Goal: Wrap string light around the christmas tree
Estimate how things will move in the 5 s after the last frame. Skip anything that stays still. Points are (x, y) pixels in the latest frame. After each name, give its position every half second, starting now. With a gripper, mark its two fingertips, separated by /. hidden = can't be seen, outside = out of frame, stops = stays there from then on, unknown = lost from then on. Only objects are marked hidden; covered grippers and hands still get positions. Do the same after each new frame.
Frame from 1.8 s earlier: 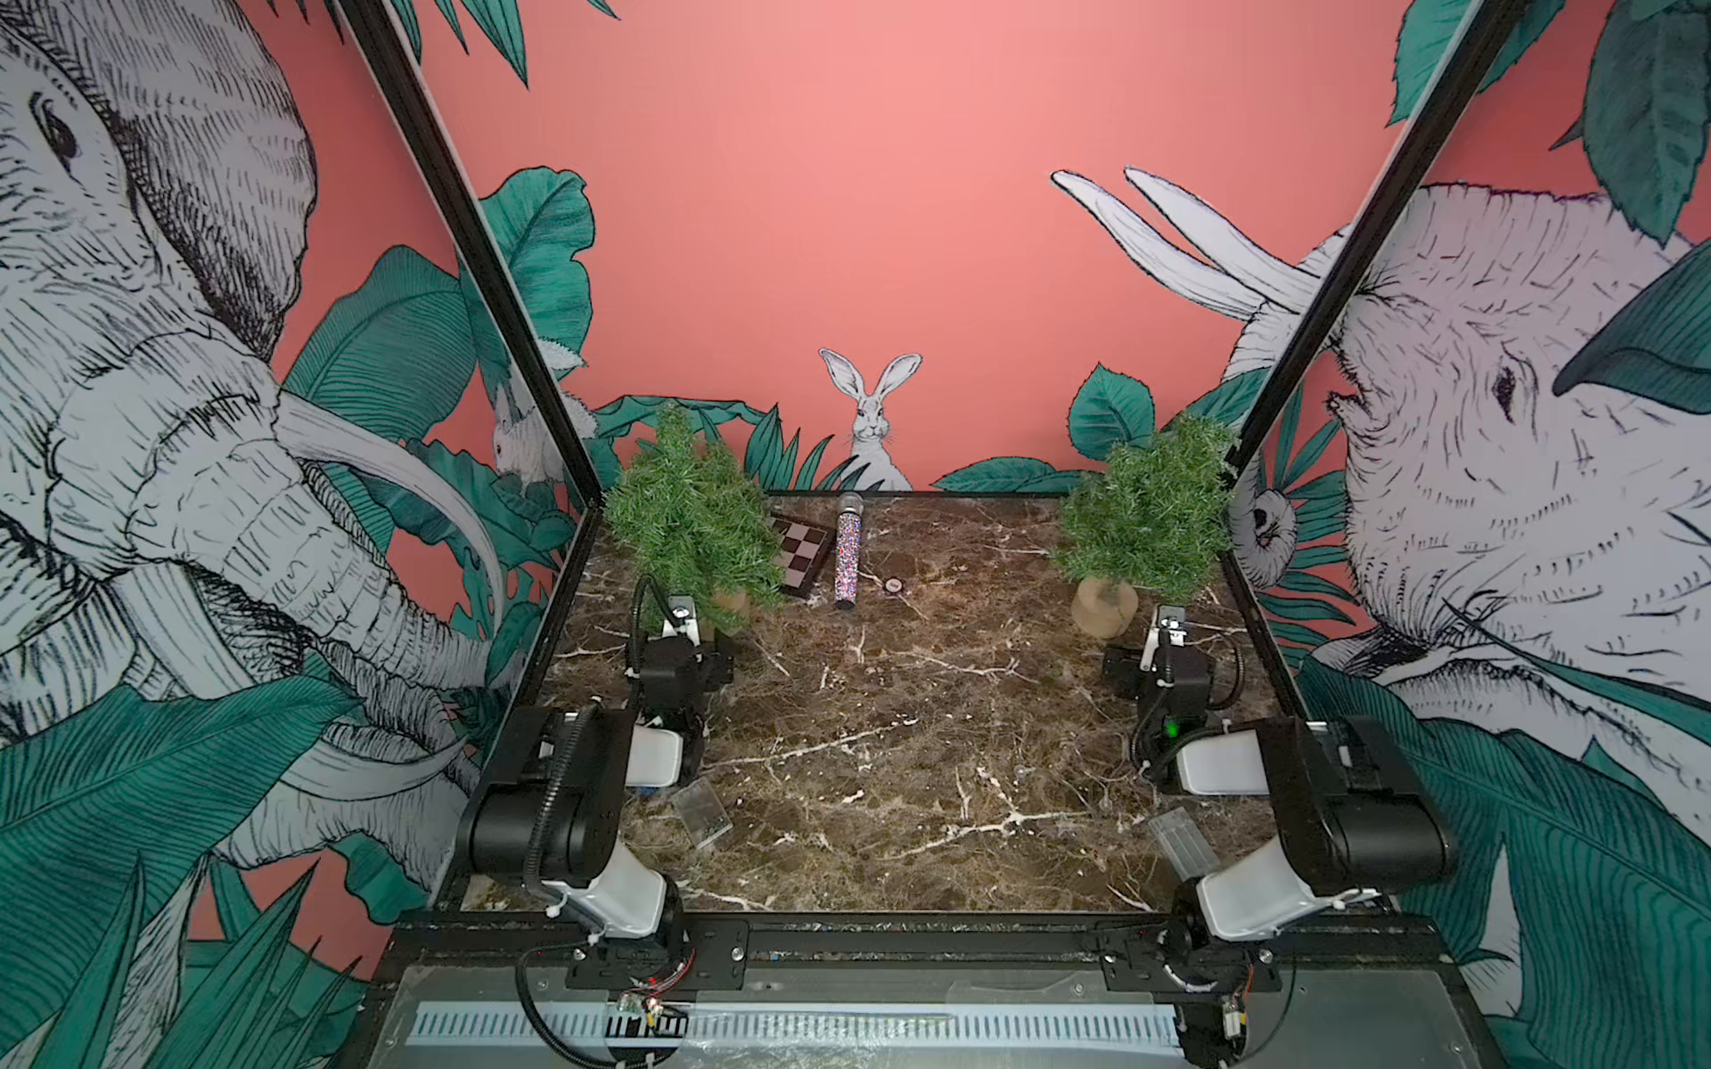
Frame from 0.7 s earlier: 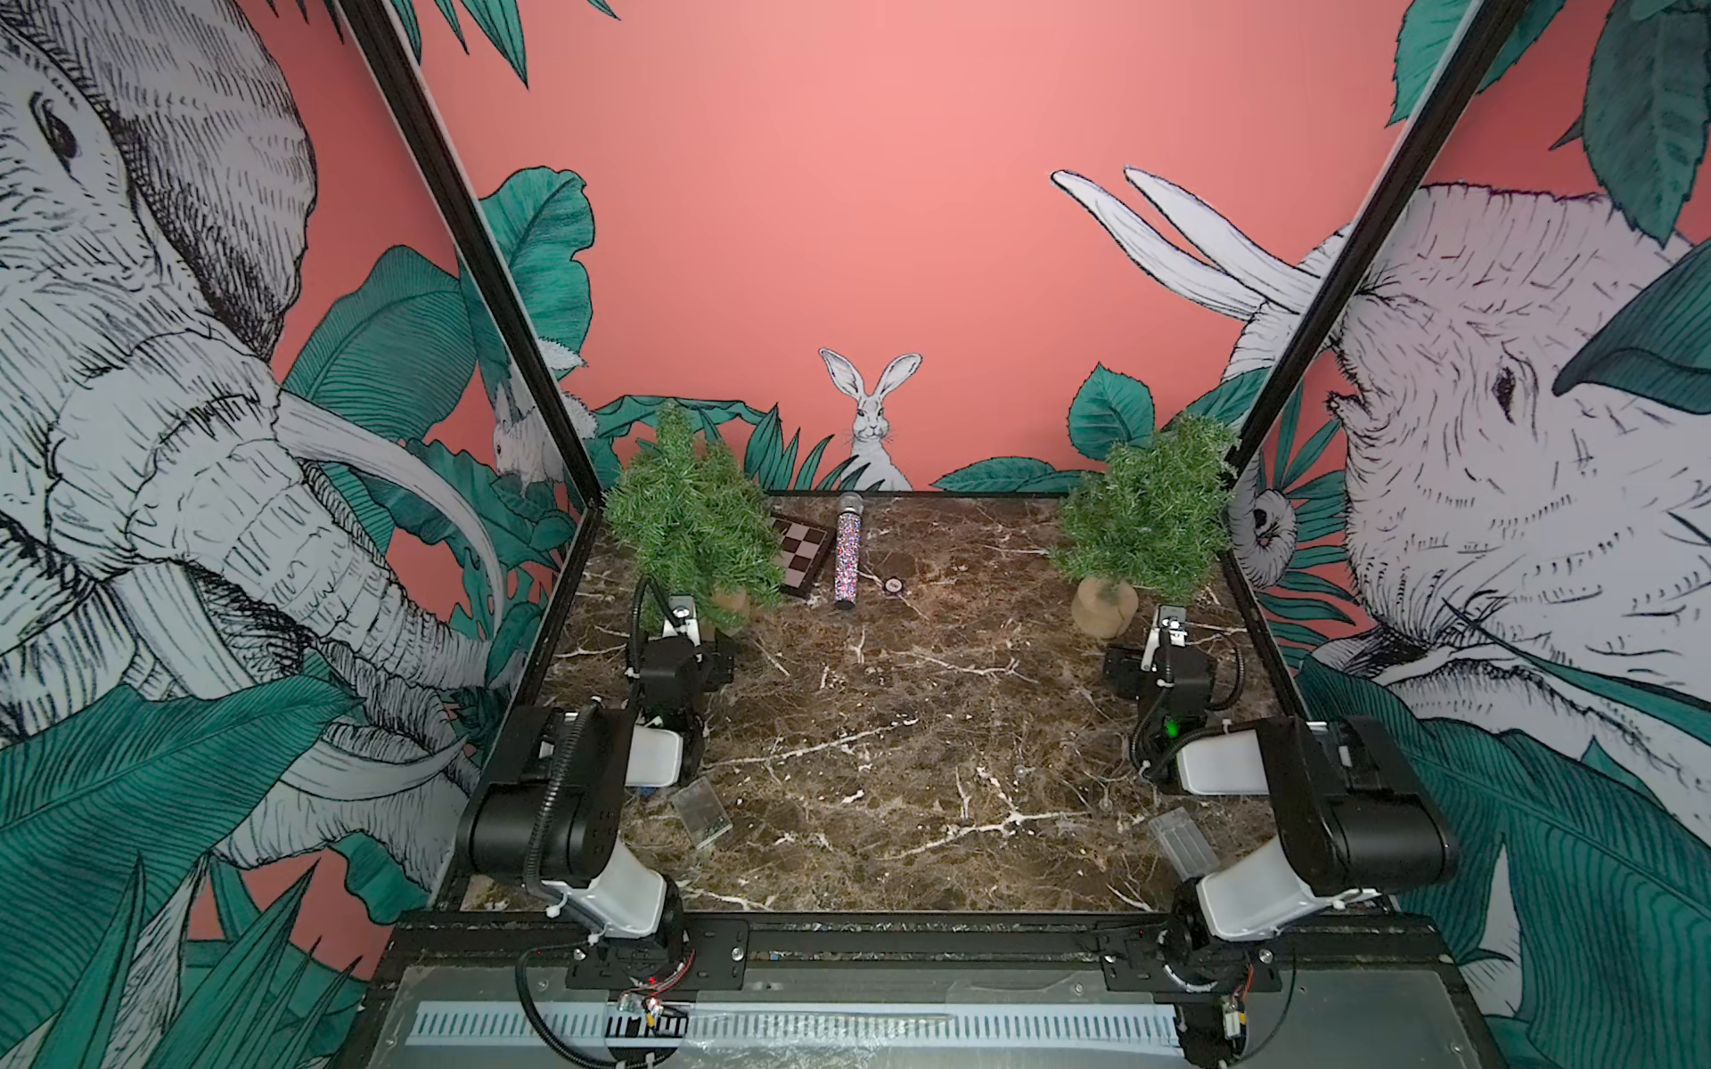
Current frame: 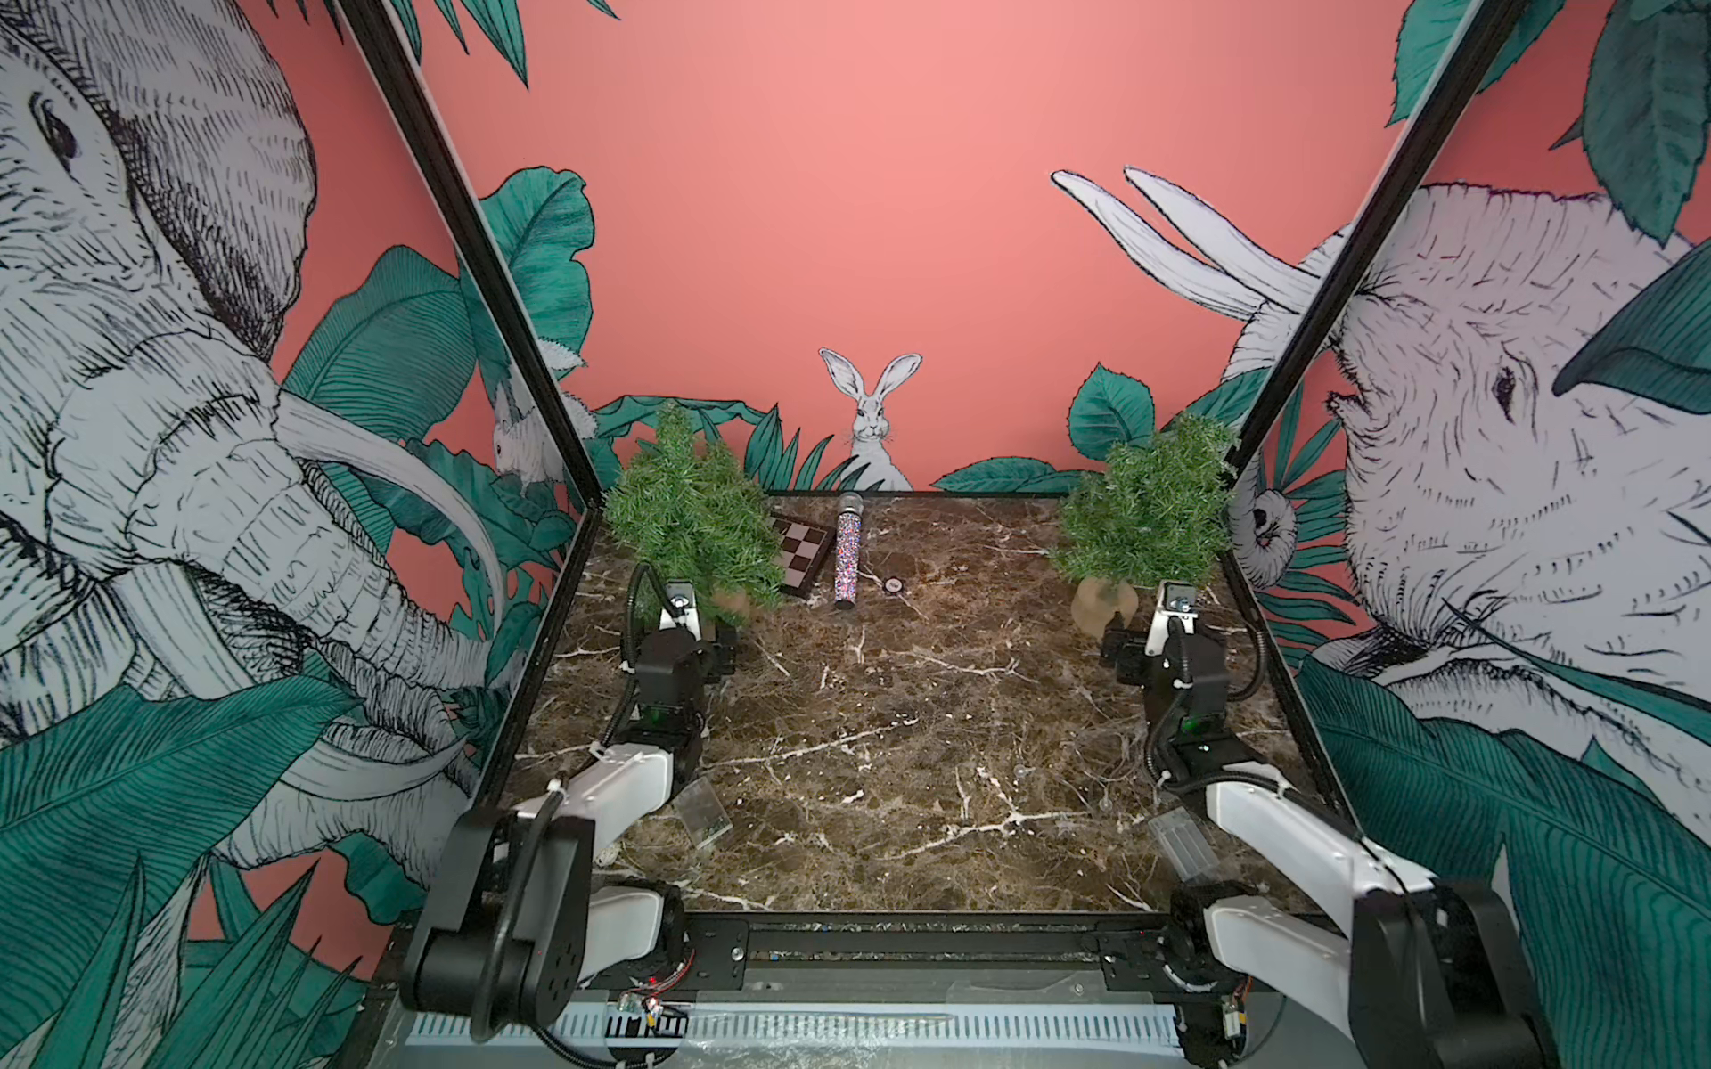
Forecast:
small christmas tree with wooden base: (1142, 526) (1142, 526) (1140, 528) (1129, 534) (1105, 532) (1082, 530) (1021, 539) (978, 553) (961, 563) (953, 566) (947, 569)
left gripper: (671, 620)/(711, 620) (726, 638)/(757, 651) (803, 655)/(825, 679) (934, 668)/(950, 692) (938, 666)/(954, 691) (942, 664)/(958, 690) (947, 661)/(965, 686) (933, 668)/(957, 691) (916, 677)/(945, 697) (914, 679)/(944, 698) (944, 730)/(961, 751)
right gripper: (1125, 625)/(1166, 620) (1154, 613)/(1182, 593) (1172, 576)/(1191, 546) (1149, 467)/(1166, 446) (1117, 475)/(1130, 457) (1085, 483)/(1094, 469) (1029, 502)/(1035, 487) (992, 520)/(997, 503) (976, 532)/(982, 514) (1018, 590)/(1025, 563) (1078, 670)/(1084, 643)

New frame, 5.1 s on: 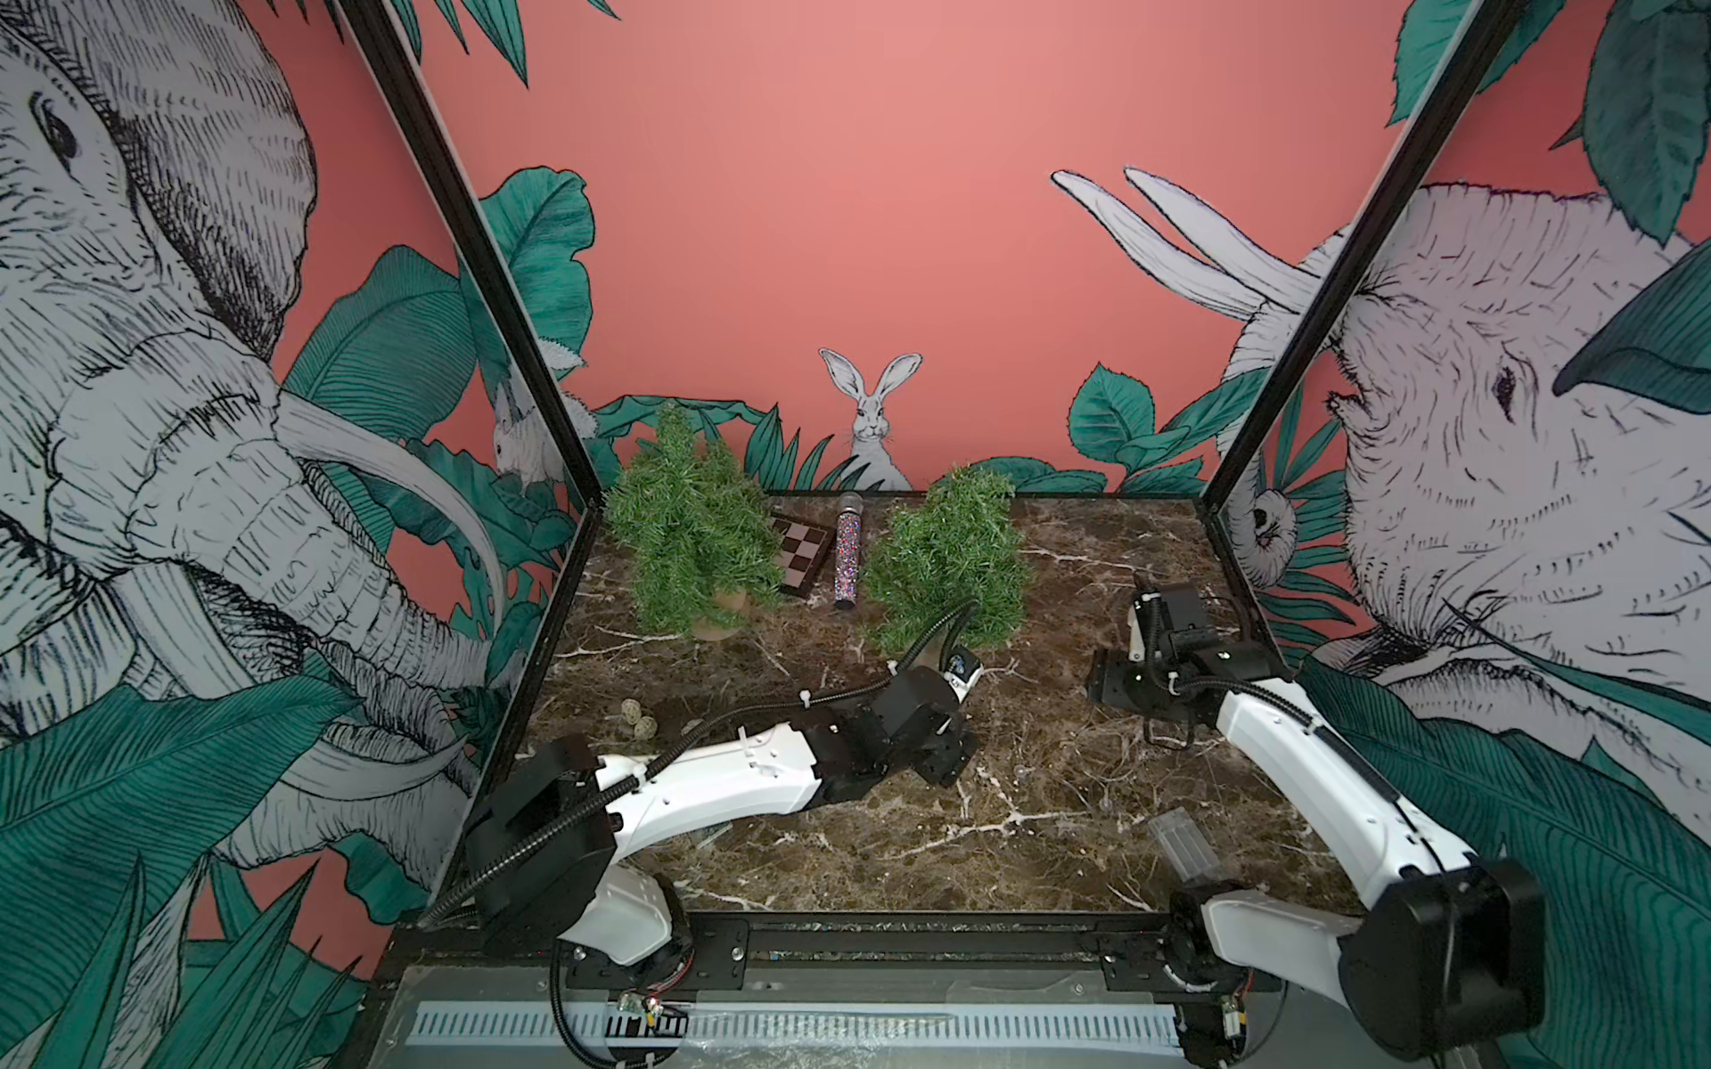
star string light: (1166, 727) (1166, 727) (1152, 743) (1136, 748) (1124, 755) (1109, 759) (1079, 761) (1056, 757) (1035, 752) (1018, 751) (997, 759)
left gripper: (952, 743)/(965, 764) (954, 746)/(968, 767) (950, 746)/(963, 767) (984, 764)/(995, 776) (973, 779)/(981, 789) (936, 760)/(944, 770) (916, 754)/(925, 765) (933, 761)/(941, 771) (892, 733)/(900, 744) (849, 714)/(857, 724) (846, 720)/(854, 730)
right gripper: (1091, 687)/(1096, 660) (1069, 751)/(1072, 722) (1046, 793)/(1044, 766) (999, 767)/(1001, 749) (996, 792)/(997, 773) (986, 803)/(983, 785) (933, 777)/(935, 765) (906, 745)/(909, 734) (905, 718)/(908, 708) (924, 732)/(926, 721) (902, 751)/(902, 739)

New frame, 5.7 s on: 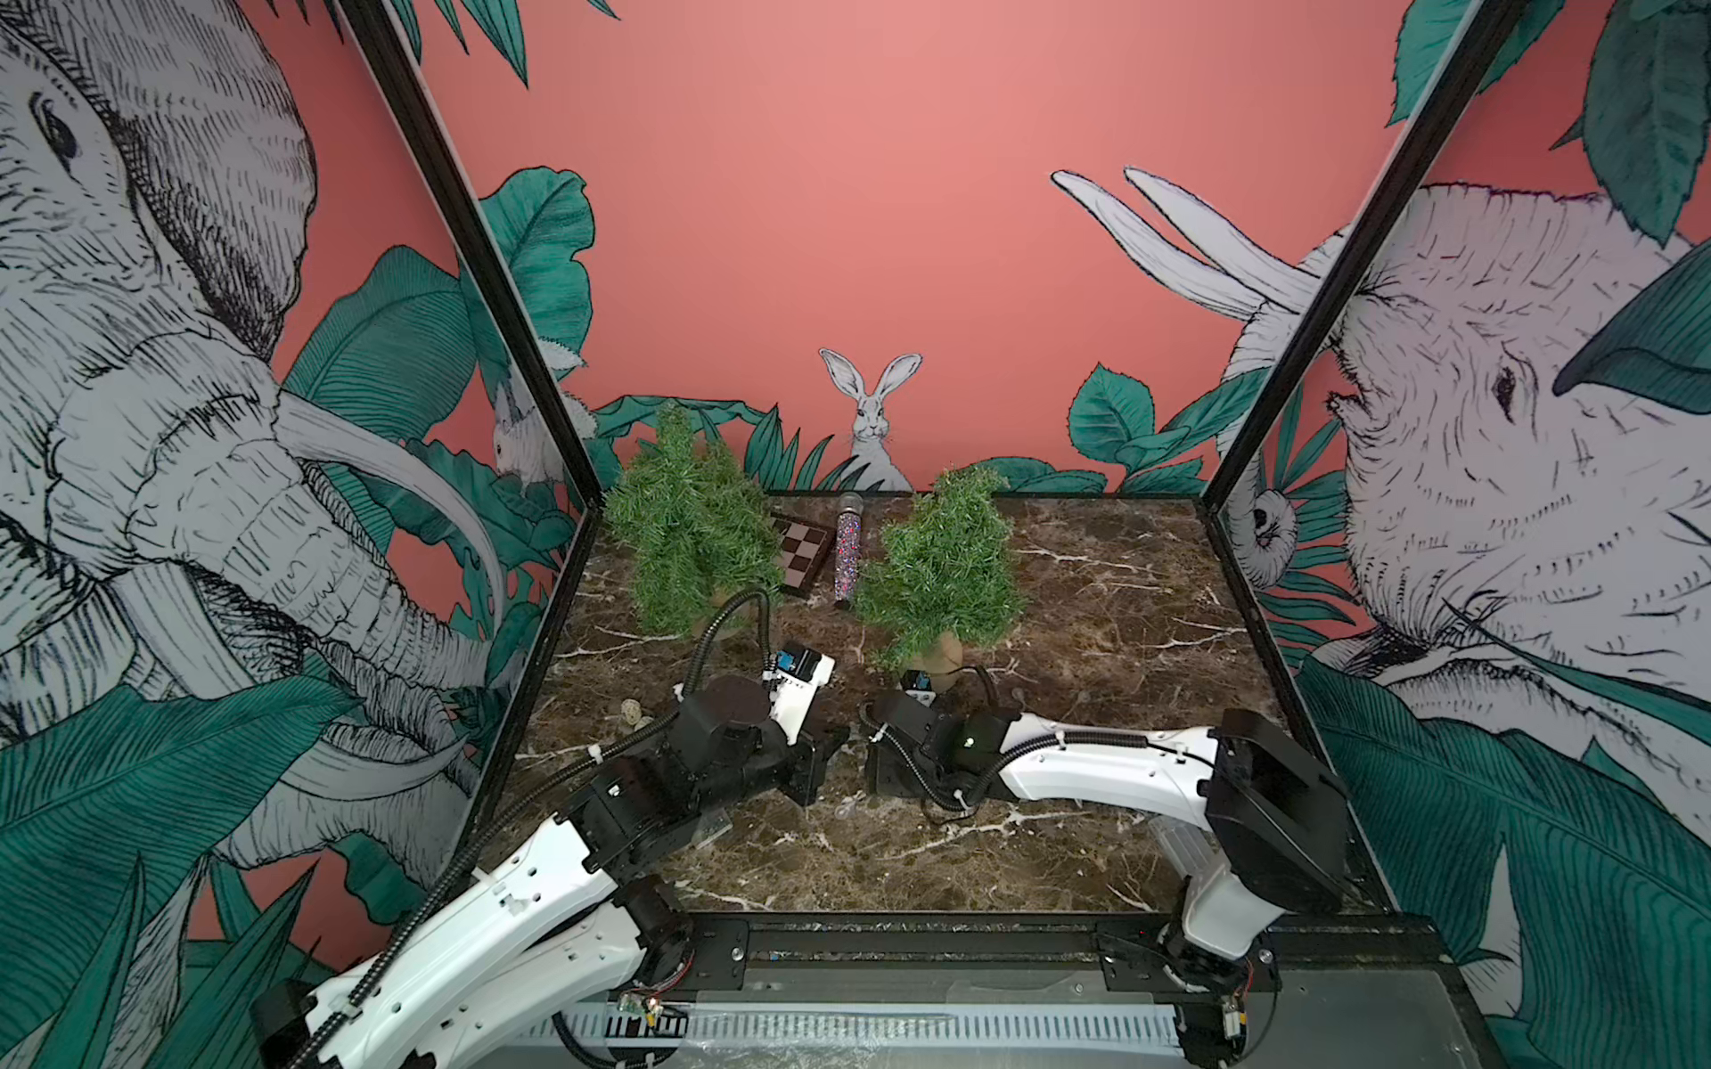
star string light: (968, 770) (958, 770) (937, 767) (920, 743) (892, 673) (870, 641) (855, 657) (855, 673) (810, 679) (805, 641) (781, 582)
left gripper: (842, 730)/(850, 738) (827, 724)/(835, 732) (793, 713)/(800, 721) (767, 696)/(775, 703) (742, 656)/(750, 661) (707, 629)/(715, 633) (682, 619)/(690, 623) (749, 655)/(757, 663) (647, 633)/(655, 641) (646, 609)/(655, 617) (609, 565)/(617, 570)
right gripper: (872, 778)/(869, 764) (881, 777)/(878, 764) (910, 777)/(906, 765) (929, 769)/(924, 758) (948, 690)/(944, 677) (935, 634)/(934, 622) (898, 634)/(900, 624) (898, 663)/(896, 652) (831, 652)/(834, 641) (843, 602)/(846, 591) (833, 544)/(835, 533)

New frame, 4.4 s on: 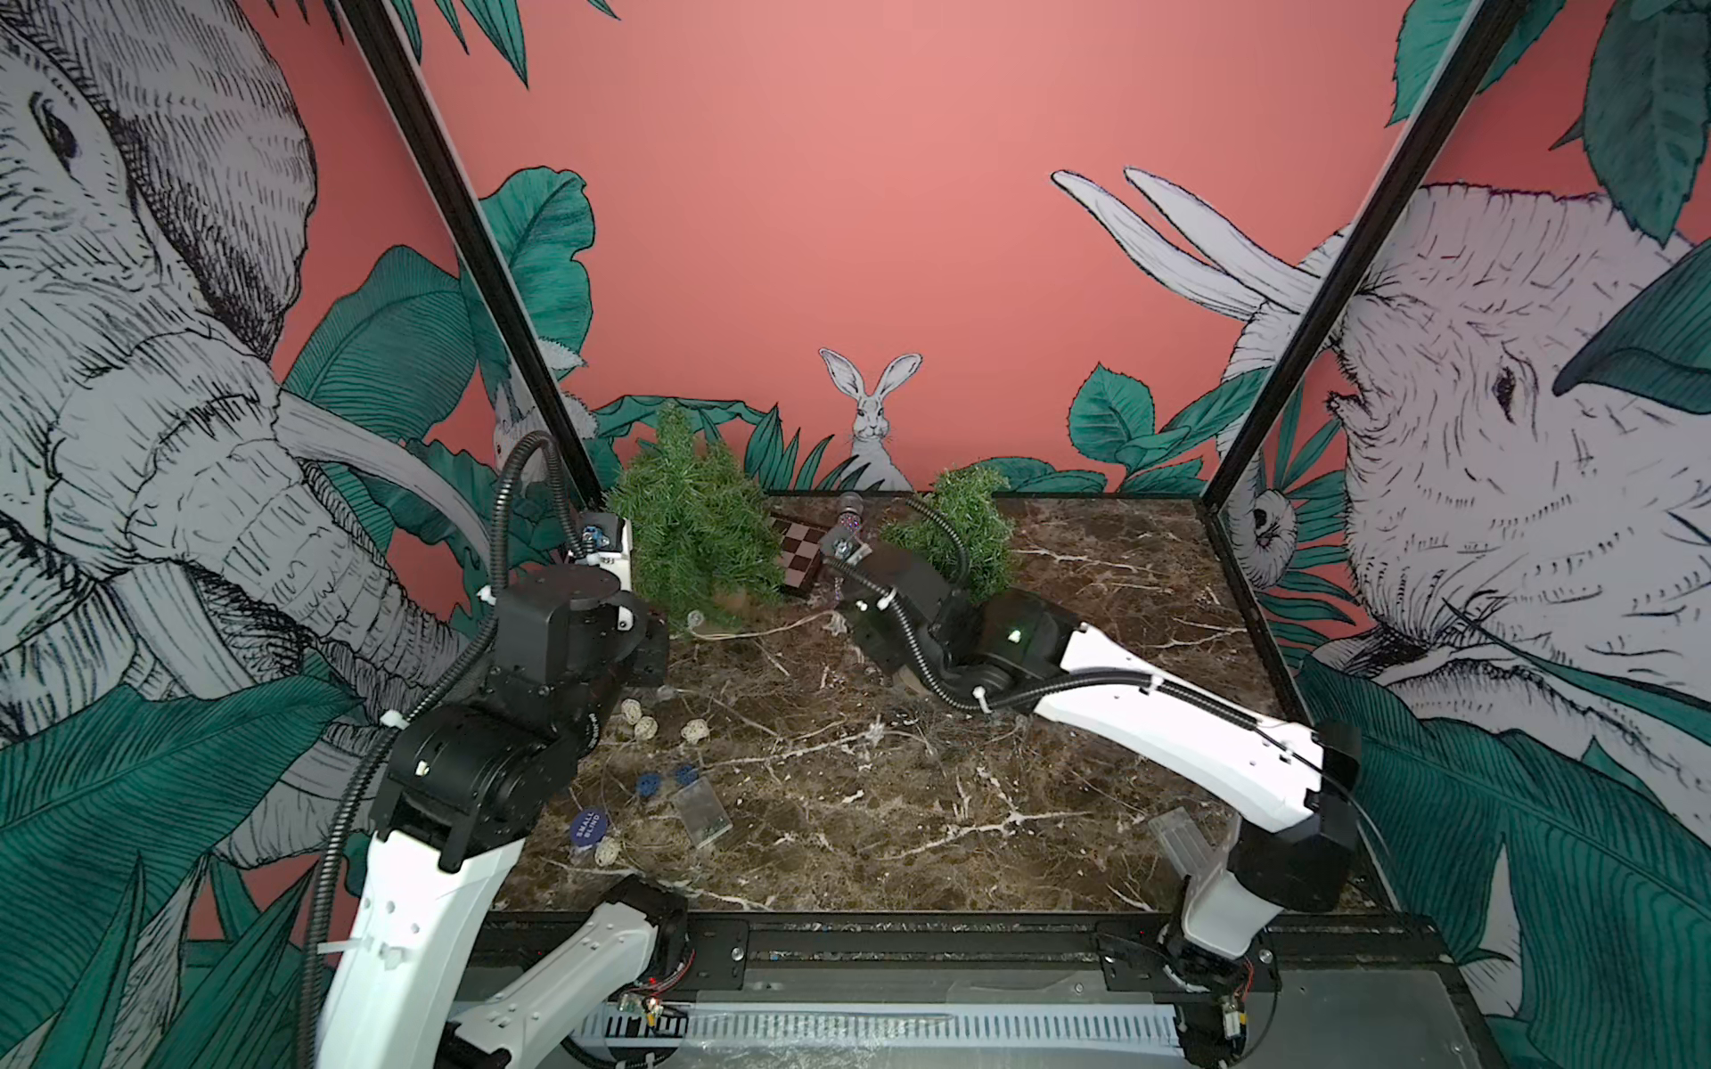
star string light: (810, 655) (783, 588) (770, 556) (791, 520) (814, 481) (841, 466) (871, 468) (900, 470) (923, 479) (942, 494) (956, 501)
left gripper: (658, 620)/(666, 628) (602, 567)/(610, 572) (636, 559)/(644, 564) (676, 509)/(684, 515) (712, 457)/(721, 462) (755, 430)/(763, 435) (801, 420)/(809, 425) (848, 410)/(856, 415) (897, 408)/(905, 415) (947, 410)/(955, 420) (978, 410)/(986, 425)
right gripper: (845, 615)/(847, 604) (837, 551)/(839, 540) (815, 516)/(818, 505) (829, 468)/(831, 457) (846, 416)/(849, 405) (877, 398)/(880, 388) (918, 403)/(921, 392) (959, 407)/(962, 396) (975, 419)/(978, 408) (974, 435)/(976, 424) (977, 440)/(980, 429)

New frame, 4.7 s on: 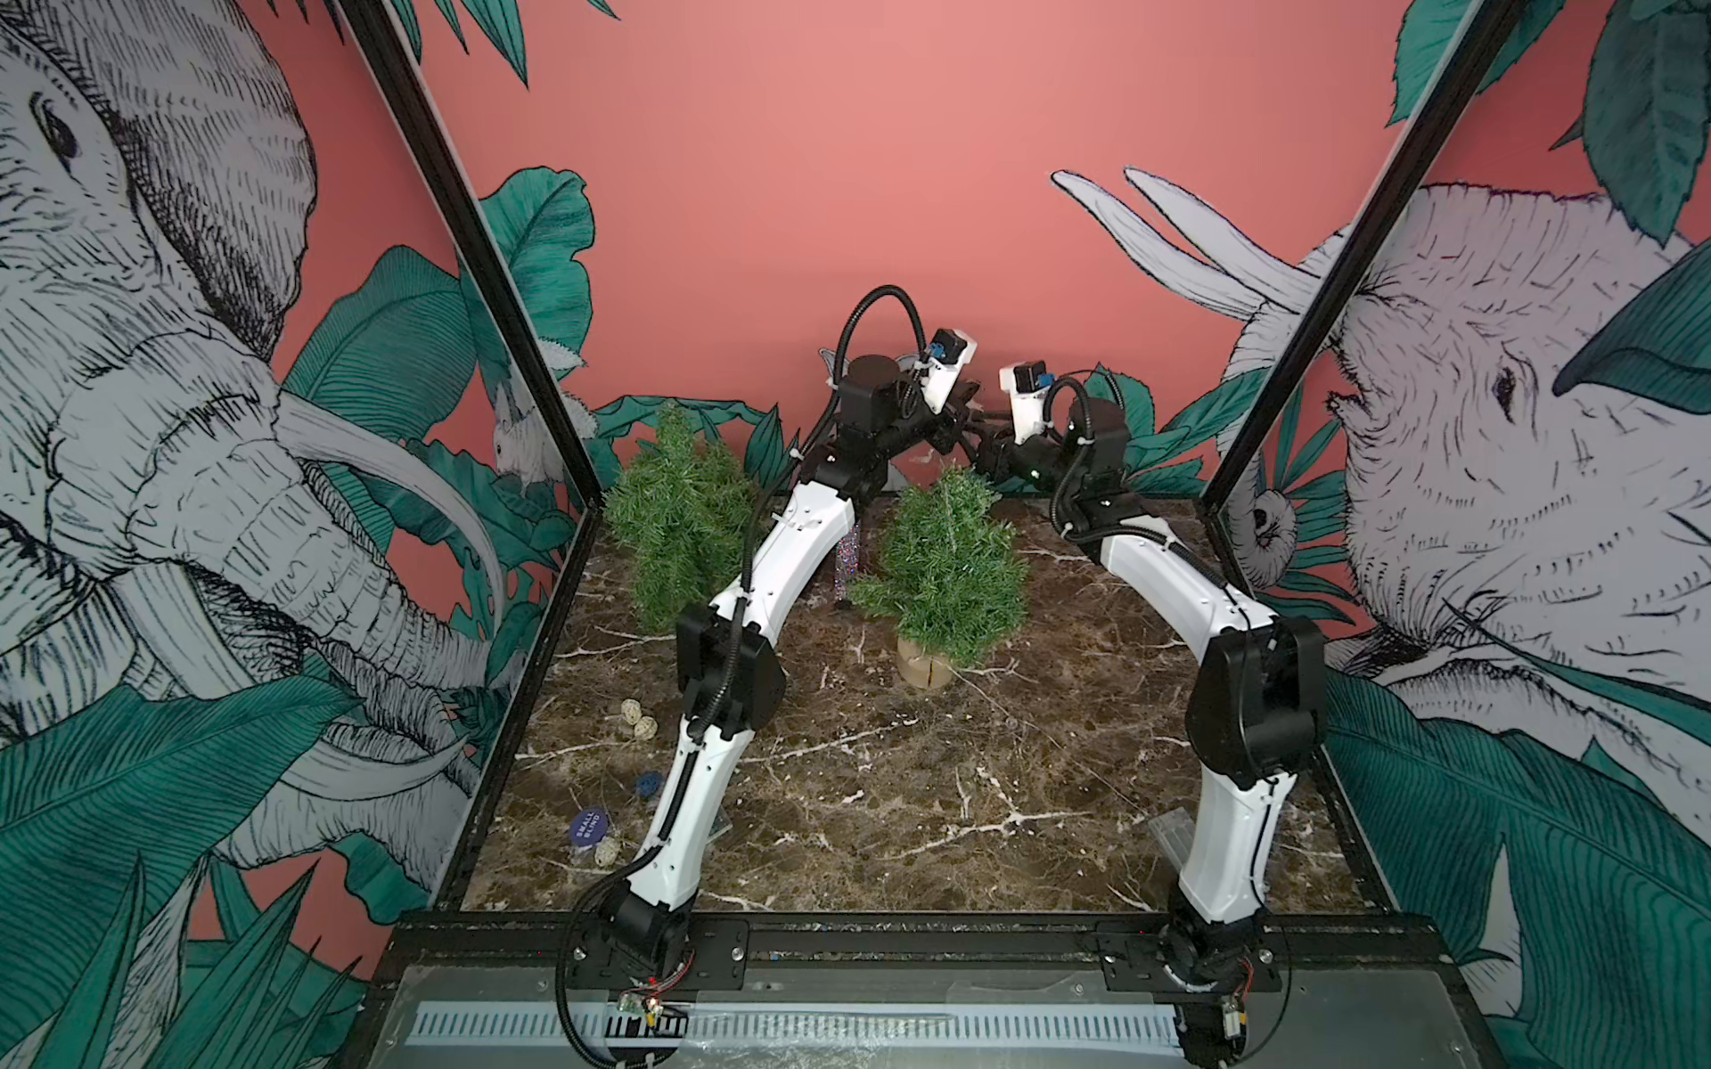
clear battery box of the string light: (1179, 842) (1179, 842) (1179, 842) (1179, 842) (1179, 842) (1179, 842) (1179, 842) (1146, 824) (1044, 788) (949, 772) (890, 746)
left gripper: (968, 412)/(976, 422) (986, 409)/(994, 427) (904, 430)/(916, 446) (862, 547)/(880, 560) (938, 714)/(953, 732) (1023, 743)/(1027, 771) (1058, 750)/(1060, 774) (1025, 748)/(1028, 762) (918, 738)/(923, 748) (829, 717)/(835, 727) (795, 680)/(800, 690)
right gripper: (973, 441)/(976, 430) (980, 439)/(982, 428) (992, 409)/(996, 399) (990, 388)/(996, 377) (976, 386)/(981, 376) (979, 382)/(984, 372) (984, 378)/(989, 370) (987, 359)/(993, 351) (968, 322)/(976, 314) (926, 326)/(934, 318) (930, 332)/(938, 324)

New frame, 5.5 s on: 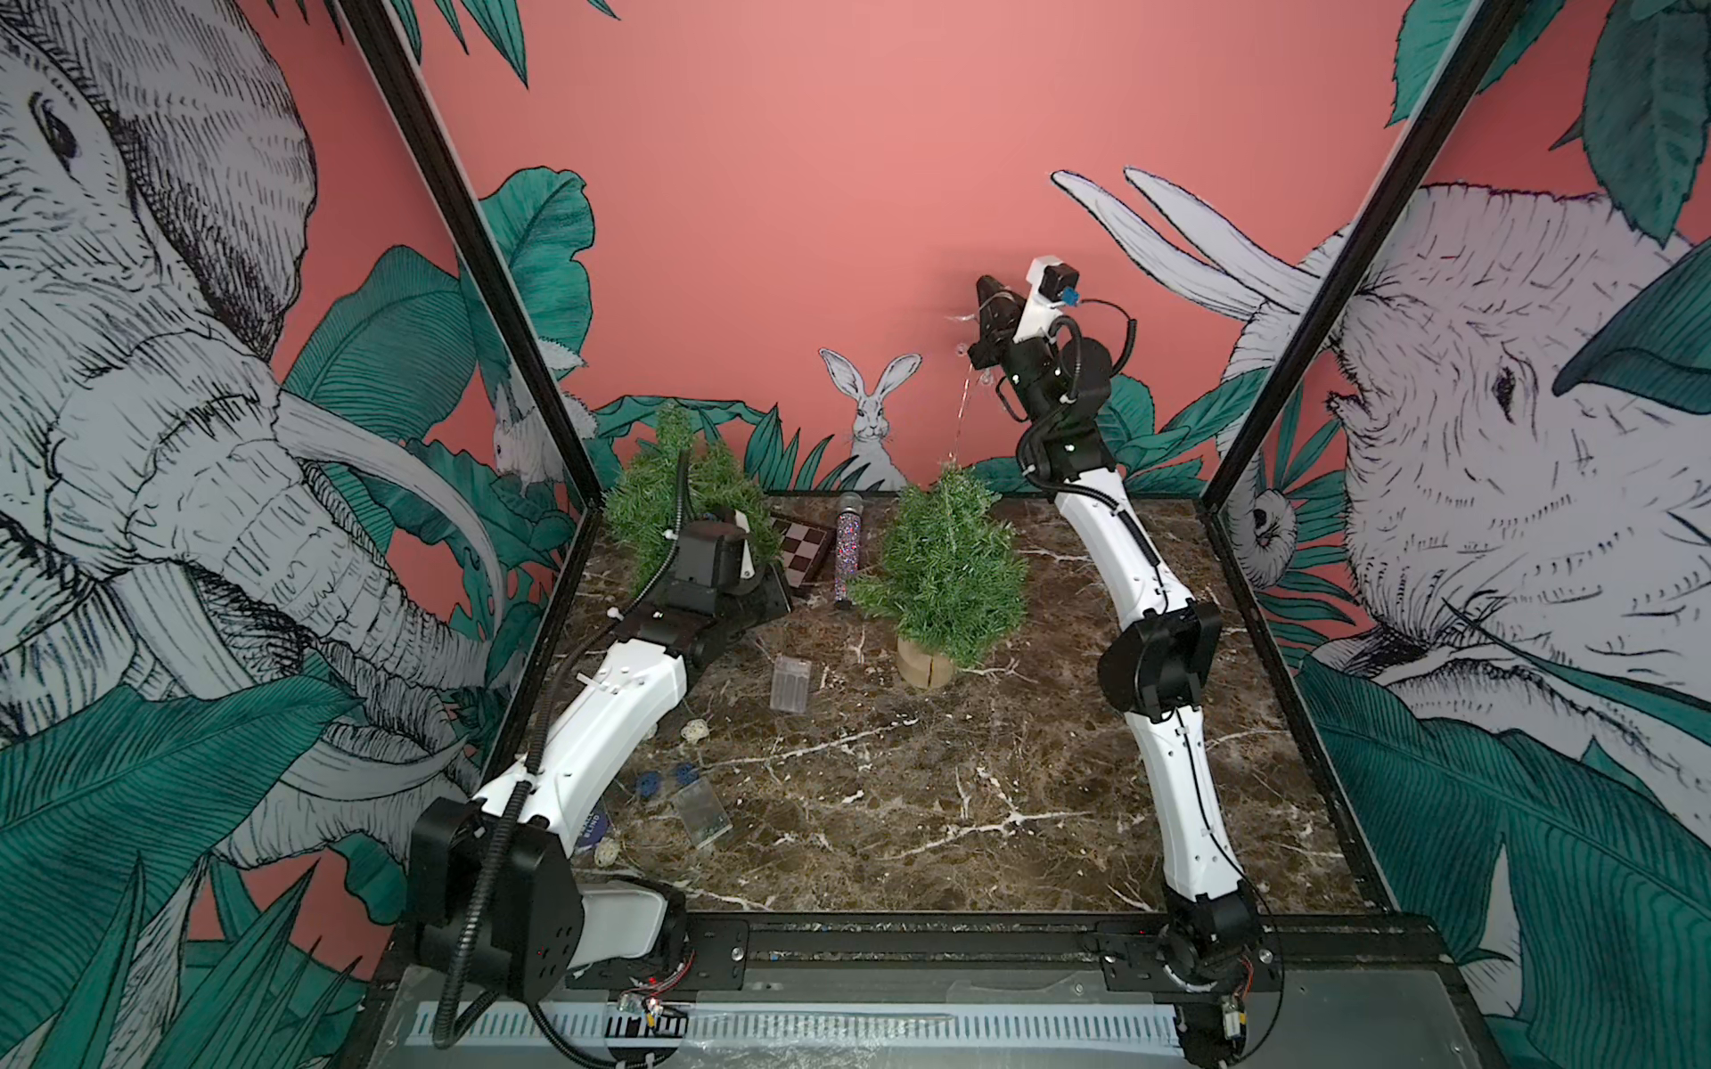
star string light: (949, 473) (980, 452) (1015, 454) (1044, 484) (1062, 532) (1073, 556) (1075, 567) (1062, 582) (1054, 588) (1035, 572) (1011, 548)
clear battery box of the string light: (791, 684) (814, 659) (846, 675) (867, 710) (863, 736) stops
left gripper: (781, 593)/(786, 604) (798, 563)/(803, 573) (821, 583)/(825, 593) (844, 621)/(845, 634) (862, 638)/(860, 657) (950, 651)/(943, 675) (1067, 645)/(1054, 671) (1102, 581)/(1093, 603) (1105, 574)/(1094, 588) (1091, 521)/(1086, 532) (1088, 449)/(1083, 460)
right gripper: (979, 286)/(987, 278) (1038, 246)/(1048, 238) (1099, 234)/(1109, 226) (1148, 279)/(1158, 270) (1178, 381)/(1186, 371) (1179, 452)/(1187, 441) (1158, 496)/(1166, 485) (1128, 519)/(1136, 508) (1116, 553)/(1128, 539) (1085, 606)/(1100, 587) (1061, 649)/(1069, 631)

